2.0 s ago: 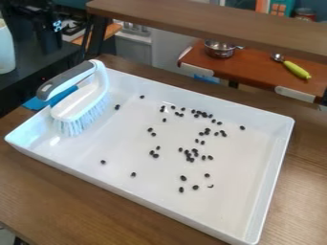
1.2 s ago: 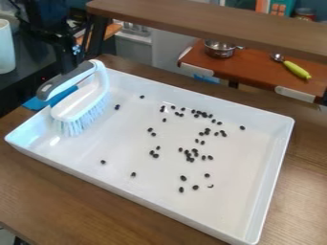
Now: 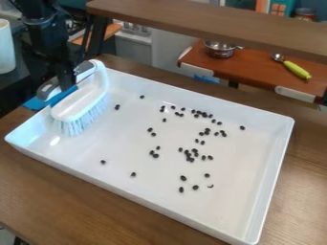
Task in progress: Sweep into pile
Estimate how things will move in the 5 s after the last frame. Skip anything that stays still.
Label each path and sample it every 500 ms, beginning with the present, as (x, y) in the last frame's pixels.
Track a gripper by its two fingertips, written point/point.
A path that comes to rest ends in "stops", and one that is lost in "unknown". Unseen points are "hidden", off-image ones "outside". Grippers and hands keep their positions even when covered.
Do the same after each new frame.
white scrub brush with gray handle: (78, 98) (77, 98) (75, 96) (79, 97) (93, 105) (115, 118) (145, 135) (183, 156) (191, 139) (190, 112) (150, 95)
black beans: (184, 137) (184, 137) (184, 137) (184, 137) (185, 137) (186, 138) (192, 142) (205, 150) (214, 154) (222, 157) (224, 158)
black robot gripper: (68, 90)/(52, 78) (67, 96)/(56, 86) (62, 93)/(55, 86) (69, 96)/(62, 89) (83, 105)/(76, 98) (105, 117)/(98, 110) (136, 137)/(128, 130) (179, 161)/(169, 154) (187, 138)/(177, 131) (188, 104)/(178, 97) (143, 87)/(134, 81)

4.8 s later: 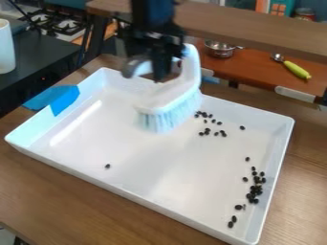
white scrub brush with gray handle: (167, 91) (126, 102) (100, 114) (100, 128) (124, 141) (159, 158) (197, 175) (189, 150) (132, 92) (108, 87) (98, 88)
black robot gripper: (160, 81)/(151, 76) (118, 96)/(110, 89) (91, 111)/(84, 104) (91, 128)/(84, 120) (116, 145)/(108, 137) (155, 163)/(146, 155) (197, 178)/(186, 170) (190, 148)/(179, 141) (132, 87)/(123, 81) (106, 83)/(98, 77) (95, 85)/(88, 80)

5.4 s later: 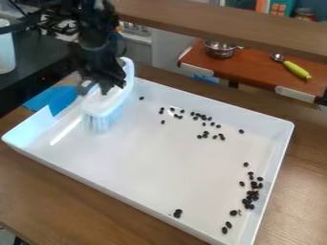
white scrub brush with gray handle: (106, 95) (124, 99) (152, 110) (180, 121) (196, 126) (206, 128) (217, 128) (230, 129) (230, 134) (217, 143) (198, 136)
black beans: (223, 163) (224, 163) (226, 164) (229, 165) (235, 168) (240, 170) (245, 172) (250, 173) (252, 175) (253, 179) (253, 180)
black robot gripper: (105, 94)/(98, 88) (125, 99)/(116, 94) (153, 110)/(144, 105) (181, 121)/(171, 116) (197, 127)/(187, 121) (205, 129)/(195, 123) (212, 129)/(203, 122) (221, 129)/(213, 122) (217, 132)/(211, 124) (201, 138)/(196, 129) (182, 129)/(178, 120)

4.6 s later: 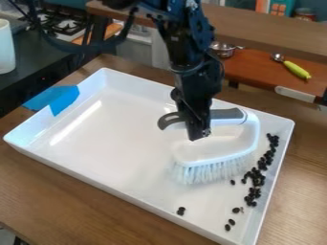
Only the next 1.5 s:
white scrub brush with gray handle: (214, 146) (194, 133) (160, 139) (147, 147)
black robot gripper: (196, 139)/(193, 129) (178, 126)/(174, 117) (152, 136)/(145, 128) (144, 149)/(135, 141)

